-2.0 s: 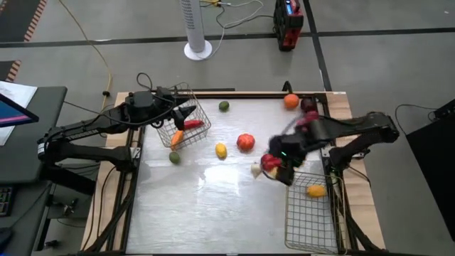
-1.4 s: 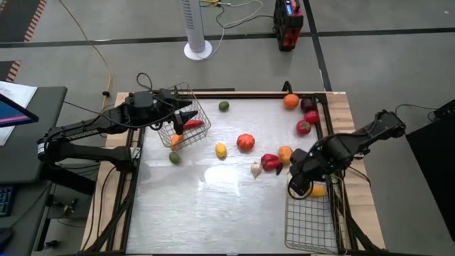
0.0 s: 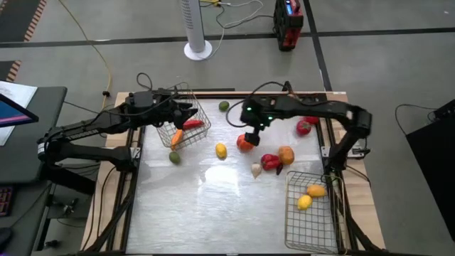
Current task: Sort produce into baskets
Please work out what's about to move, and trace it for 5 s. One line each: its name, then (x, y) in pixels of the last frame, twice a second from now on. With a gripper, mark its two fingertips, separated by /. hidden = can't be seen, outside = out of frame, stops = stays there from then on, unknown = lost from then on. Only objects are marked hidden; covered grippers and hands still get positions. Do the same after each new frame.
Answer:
orange-red ribbed tomato: (245, 142) (245, 142) (247, 142) (254, 141) (249, 132) (229, 122) (204, 118) (191, 119) (189, 128) (189, 134) (189, 134)
robot's left gripper: (193, 106)/(198, 110) (192, 105)/(197, 109) (192, 107)/(197, 111) (191, 110)/(196, 115) (191, 106)/(196, 112) (191, 107)/(197, 113) (192, 106)/(193, 112) (187, 101)/(186, 107) (188, 103)/(187, 109) (184, 97)/(188, 101) (181, 92)/(186, 96)
robot's right gripper: (243, 140)/(248, 125) (243, 141)/(245, 125) (243, 149)/(243, 133) (247, 150)/(249, 136) (244, 143)/(247, 129) (219, 122)/(225, 112) (192, 123)/(197, 112) (180, 117)/(186, 107) (185, 113)/(193, 100) (209, 99)/(218, 87) (218, 107)/(226, 96)

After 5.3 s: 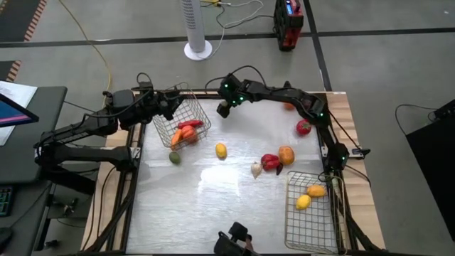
red bell pepper: (270, 162) (270, 162) (270, 162) (270, 162) (270, 162) (270, 162) (270, 162) (270, 162) (270, 162) (270, 161) (244, 144)
robot's left gripper: (180, 91)/(185, 95) (179, 91)/(185, 94) (180, 92)/(185, 95) (181, 96)/(186, 100) (180, 98)/(186, 103) (179, 95)/(186, 103) (179, 96)/(186, 103) (179, 98)/(186, 104) (179, 105)/(186, 111) stops
robot's right gripper: (217, 110)/(225, 100) (218, 114)/(225, 104) (220, 115)/(225, 108) (231, 122)/(235, 113) (266, 153)/(269, 143) (295, 184)/(300, 173) (305, 197)/(314, 183) (279, 173)/(283, 157) (274, 168)/(271, 151) (269, 166)/(265, 151) (245, 152)/(245, 136)

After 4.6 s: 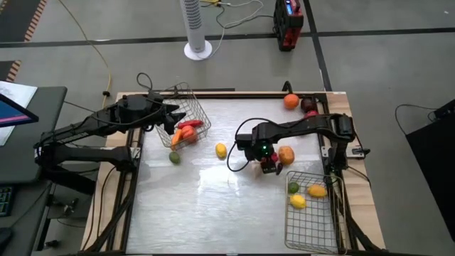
red bell pepper: (269, 161) (237, 140) (195, 115) (191, 116) (178, 111) (174, 115) (172, 116) (171, 117) (171, 117) (171, 117) hidden
robot's left gripper: (179, 107)/(186, 114) (182, 102)/(186, 109) (177, 93)/(179, 101) (179, 96)/(181, 103) (179, 108)/(183, 114) (180, 107)/(183, 114) (180, 107)/(183, 114) (180, 108)/(183, 114) (179, 104)/(183, 110) (175, 96)/(182, 101) (179, 99)/(185, 105)
robot's right gripper: (268, 165)/(265, 151) (234, 145)/(235, 129) (191, 122)/(196, 108) (193, 120)/(200, 105) (219, 152)/(225, 137) (215, 153)/(222, 141) (217, 154)/(223, 143) (223, 153)/(227, 143) (265, 162)/(268, 153) (306, 189)/(312, 179) (312, 199)/(320, 181)

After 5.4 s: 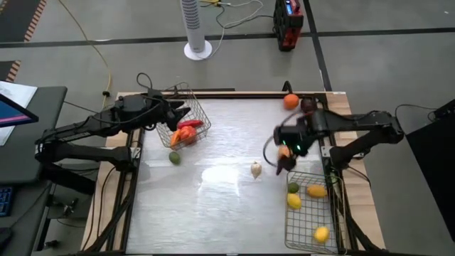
orange-brown potato: (286, 155) (286, 155) (286, 155) (285, 154) (282, 152) (262, 142) (226, 129) (203, 128) (196, 127) stops
robot's left gripper: (185, 103)/(190, 108) (186, 105)/(191, 109) (191, 101)/(193, 107) (199, 106)/(203, 112) (201, 106)/(204, 110) (198, 100)/(203, 105) (198, 97)/(202, 102) (201, 101)/(203, 106) (202, 105)/(204, 112) (202, 106)/(205, 114) (201, 103)/(204, 110)
robot's right gripper: (285, 165)/(296, 153) (281, 151)/(293, 141) (283, 159)/(293, 149) (281, 158)/(291, 147) (277, 161)/(284, 150) (248, 146)/(254, 137) (216, 132)/(220, 124) (186, 118)/(193, 108) (191, 116)/(199, 105) (239, 154)/(240, 139) (259, 172)/(255, 156)

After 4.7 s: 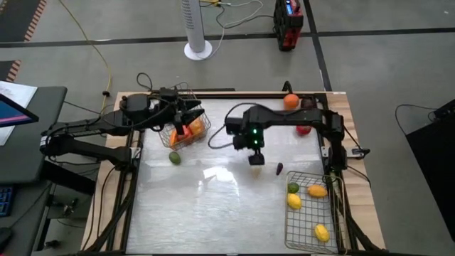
white garlic bulb: (256, 169) (256, 169) (250, 162) (243, 153) (221, 139) (194, 128) (190, 132) (186, 133) stops
robot's left gripper: (201, 103)/(204, 111) (201, 104)/(204, 111) (200, 103)/(204, 109) (200, 101)/(204, 108) (190, 87)/(192, 93) (186, 84)/(187, 90) (191, 93)/(192, 98) (192, 103)/(195, 109) stops
robot's right gripper: (256, 165)/(255, 150) (260, 173)/(255, 158) (256, 173)/(251, 161) (254, 165)/(251, 157) (223, 143)/(223, 134) (187, 129)/(189, 118) (196, 123)/(200, 111) (249, 153)/(247, 141) (274, 168)/(270, 156) (279, 172)/(278, 160) (284, 174)/(288, 162)

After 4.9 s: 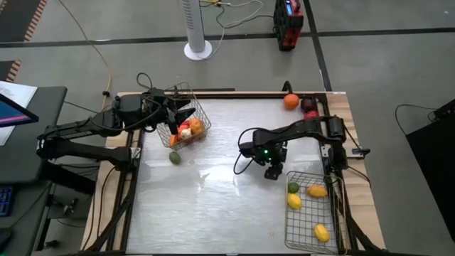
small purple eggplant: (279, 169) (277, 169) (277, 167) (277, 168) hidden hidden (276, 168) (276, 168) (273, 165) (243, 147) (196, 113)
robot's left gripper: (191, 101)/(195, 109) (191, 102)/(195, 110) (191, 102)/(195, 110) (191, 102)/(195, 110) (191, 102)/(195, 110) (192, 104)/(195, 111) (191, 104)/(195, 111) (191, 104)/(195, 111) (191, 104)/(195, 111) (191, 102)/(194, 108) (187, 94)/(185, 100)
robot's right gripper: (282, 173)/(286, 162) (276, 173)/(280, 161) (272, 172)/(275, 160) (281, 172)/(281, 160) (284, 171)/(284, 159) (283, 170)/(282, 159) (274, 172)/(272, 161) (273, 170)/(272, 164) (272, 169)/(272, 166) (234, 152)/(235, 149) (191, 113)/(192, 109)

